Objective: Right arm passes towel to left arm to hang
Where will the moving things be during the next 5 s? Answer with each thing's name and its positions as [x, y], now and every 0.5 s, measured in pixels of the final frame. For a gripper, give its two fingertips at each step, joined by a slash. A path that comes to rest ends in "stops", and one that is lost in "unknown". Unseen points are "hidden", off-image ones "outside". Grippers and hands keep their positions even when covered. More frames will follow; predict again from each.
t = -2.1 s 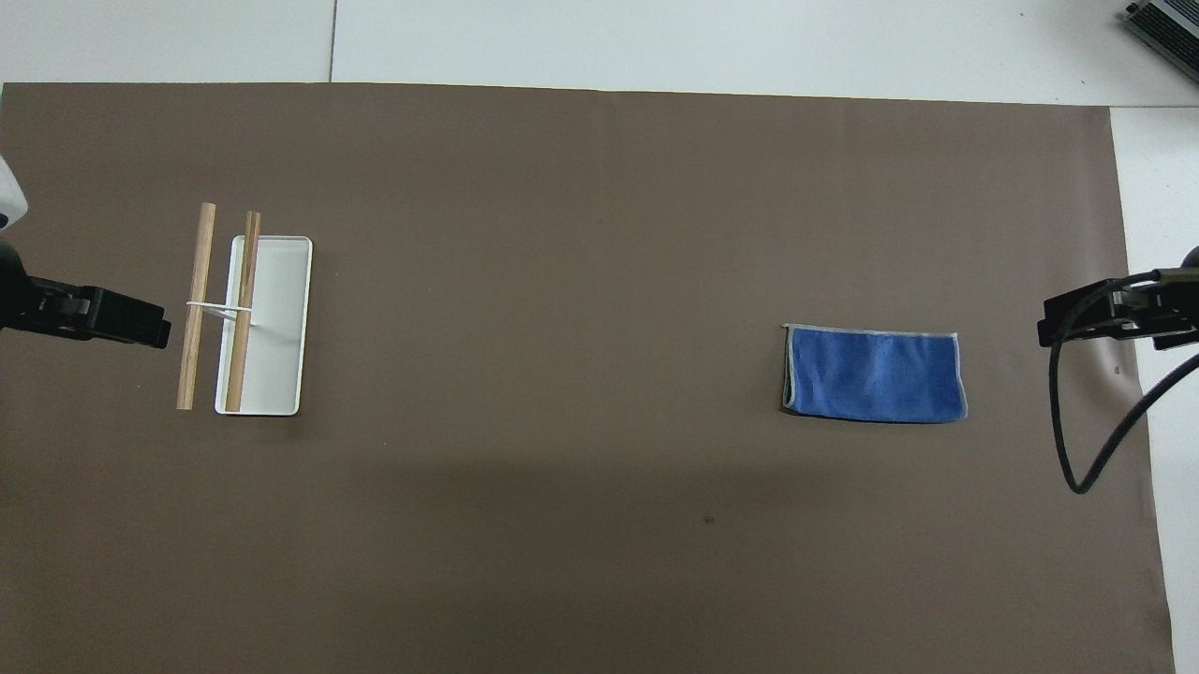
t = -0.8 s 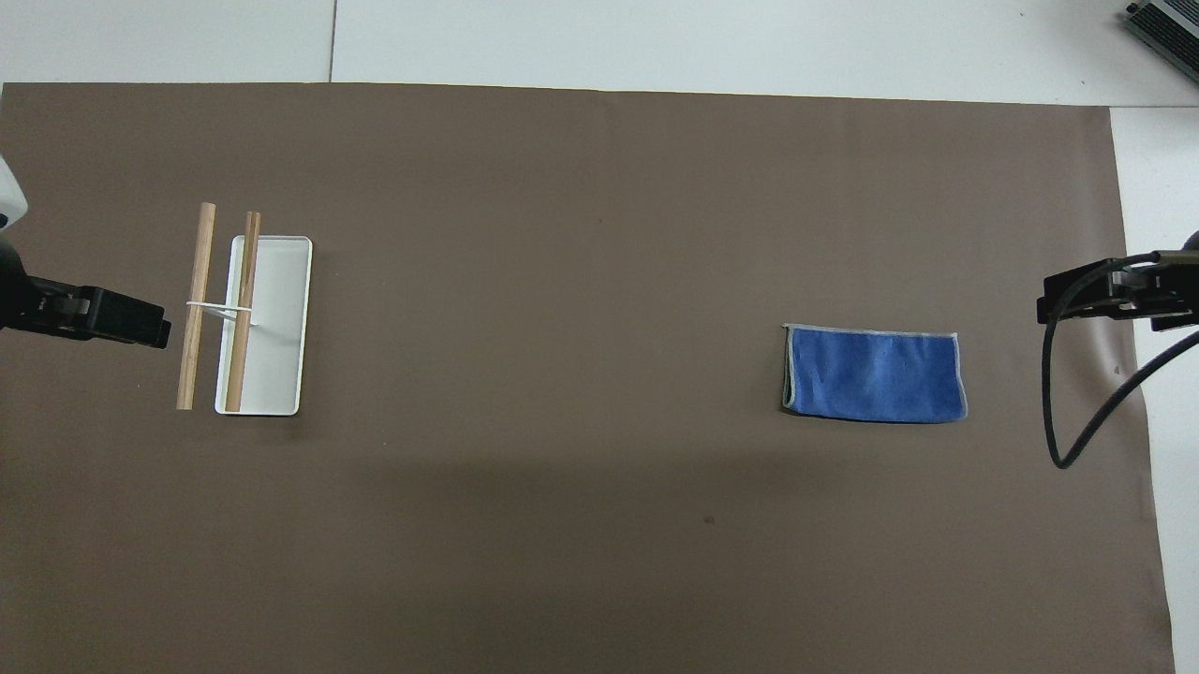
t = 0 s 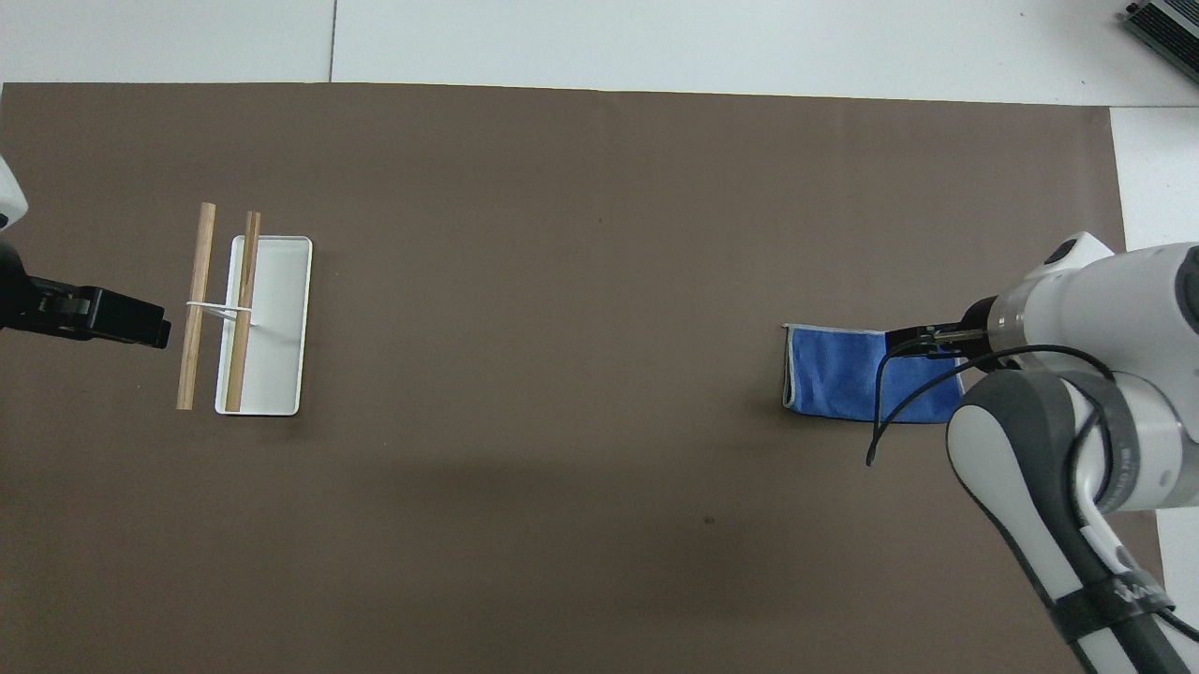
blue towel: [873, 374] [873, 374] [873, 374] [873, 374] [870, 372] [820, 351] [741, 319] [669, 296] [626, 298] [604, 293] [583, 321]
robot's left gripper: [159, 333]/[50, 321] [159, 333]/[50, 321] [159, 333]/[50, 321] [159, 333]/[50, 321] [159, 333]/[50, 321] [159, 333]/[50, 321] [159, 333]/[50, 321] [159, 333]/[50, 321] [208, 344]/[100, 328] [290, 293]/[196, 315] [389, 246]/[327, 317]
robot's right gripper: [965, 345]/[891, 348] [908, 356]/[844, 359] [901, 365]/[838, 367] [895, 365]/[837, 368] [865, 363]/[857, 363] [839, 348]/[837, 348] [766, 292]/[764, 292] [682, 295]/[680, 294] [642, 278]/[642, 276] [621, 293]/[621, 292] [608, 320]/[608, 318]

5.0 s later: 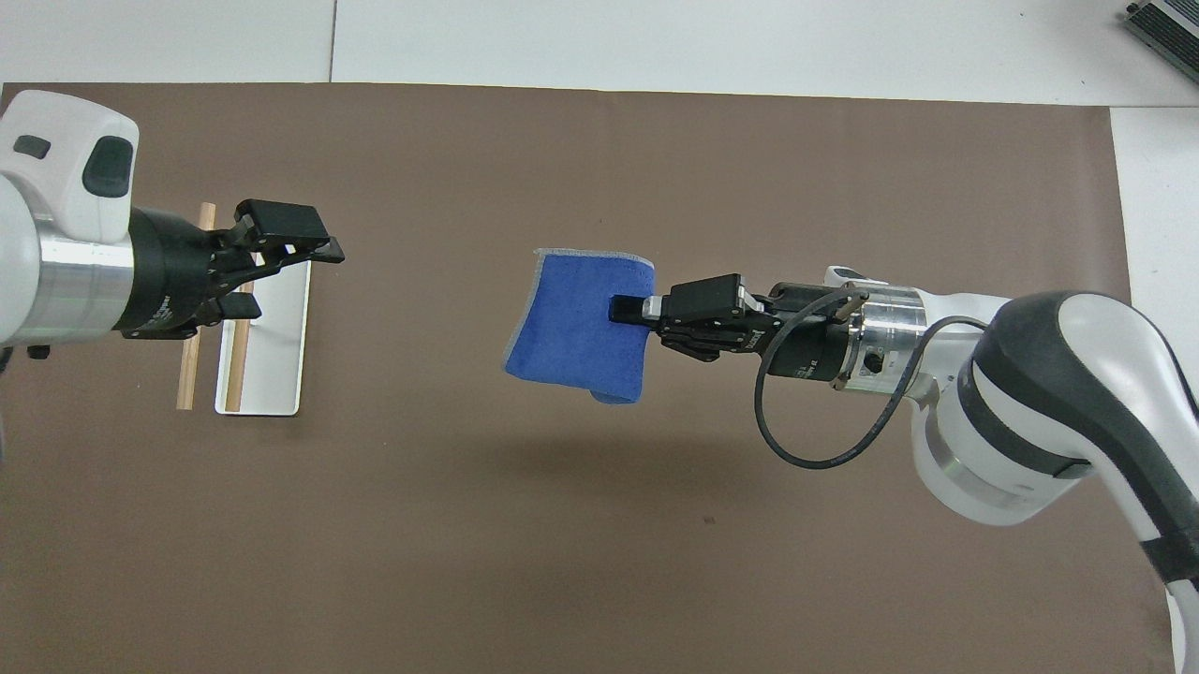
blue towel: [581, 324] [568, 331] [568, 331] [569, 330] [573, 323] [566, 316] [507, 311] [432, 305] [349, 295] [270, 287] [237, 293]
robot's left gripper: [400, 248]/[341, 322] [486, 280]/[454, 373] [518, 272]/[510, 373] [532, 262]/[532, 359] [534, 285]/[535, 321] [518, 292]/[518, 294] [473, 268]/[473, 270] [378, 241]/[378, 243] [288, 242]/[289, 244] [229, 243]/[230, 245] [175, 249]/[177, 251]
robot's right gripper: [607, 321]/[607, 319] [598, 319]/[598, 317] [598, 318]/[598, 317] [598, 318]/[598, 316] [598, 318]/[599, 316] [598, 316]/[599, 314] [611, 300]/[609, 265] [697, 304]/[654, 272] [812, 295]/[741, 286] [921, 290]/[834, 287] [1001, 296]/[905, 289]

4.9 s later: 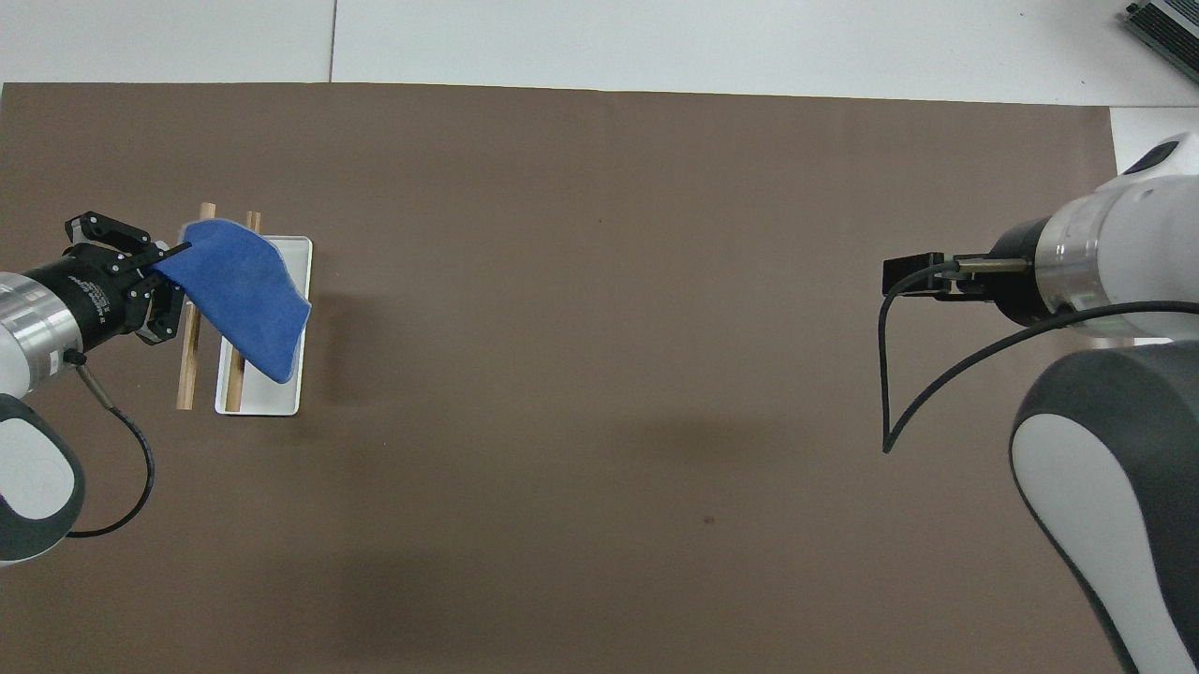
blue towel: [242, 292] [216, 296] [199, 299] [185, 295] [190, 292] [216, 288] [240, 288] stops
robot's left gripper: [181, 248]/[182, 250] [125, 252]/[126, 253] [93, 253]/[95, 255] [74, 259]/[76, 260] [42, 248]/[80, 279] [15, 243]/[88, 302] [0, 231]/[68, 299] [190, 212]/[196, 291] [276, 270]/[216, 309] [224, 307]/[139, 299] [141, 288]/[36, 274]
robot's right gripper: [993, 293]/[898, 287] [1099, 304]/[994, 290] [1180, 321]/[1071, 308] [1157, 330]/[1050, 321] [1150, 323]/[1044, 316] [1132, 323]/[1030, 322] [1136, 325]/[1033, 323] stops

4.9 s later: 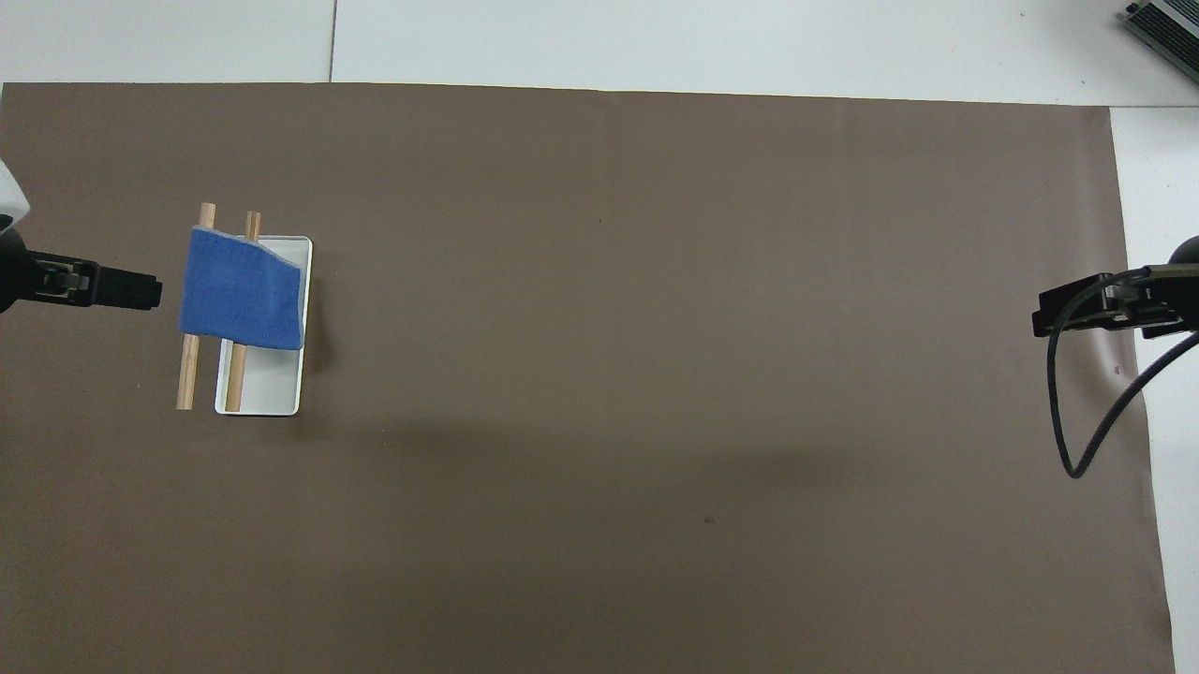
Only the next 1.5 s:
robot's left gripper: [155, 292]/[54, 279] [136, 284]/[31, 268] [117, 334]/[8, 318] [105, 336]/outside

